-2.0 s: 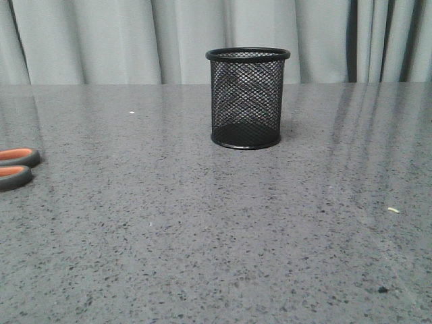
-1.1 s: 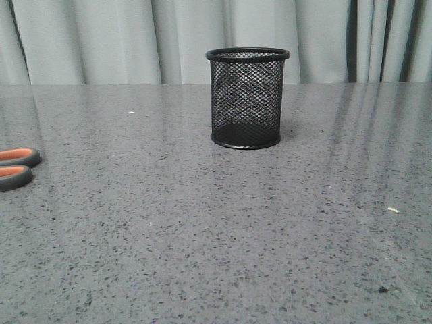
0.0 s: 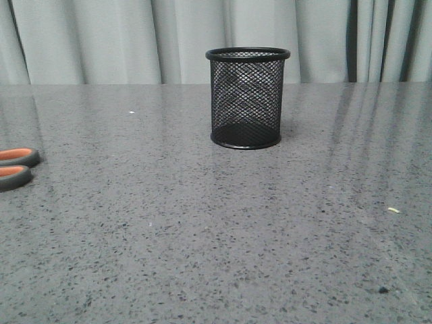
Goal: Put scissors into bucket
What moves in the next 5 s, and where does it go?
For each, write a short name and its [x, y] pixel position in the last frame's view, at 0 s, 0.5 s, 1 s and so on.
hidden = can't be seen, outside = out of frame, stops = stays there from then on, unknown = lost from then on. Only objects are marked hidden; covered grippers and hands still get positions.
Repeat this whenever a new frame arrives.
grey and orange scissors: [13, 169] [13, 169] [13, 169] [13, 169] [13, 169] [13, 169] [13, 169] [13, 169] [15, 168] [20, 166] [25, 164]

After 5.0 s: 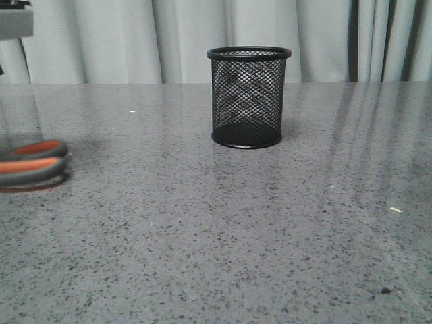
grey and orange scissors: [26, 164] hidden hidden hidden hidden hidden hidden [281, 22] [267, 31] [281, 53] [281, 53]
black mesh cup: [247, 97] [247, 97] [247, 97] [247, 97] [247, 97] [247, 97] [247, 97] [247, 97] [247, 97] [255, 92] [255, 93]

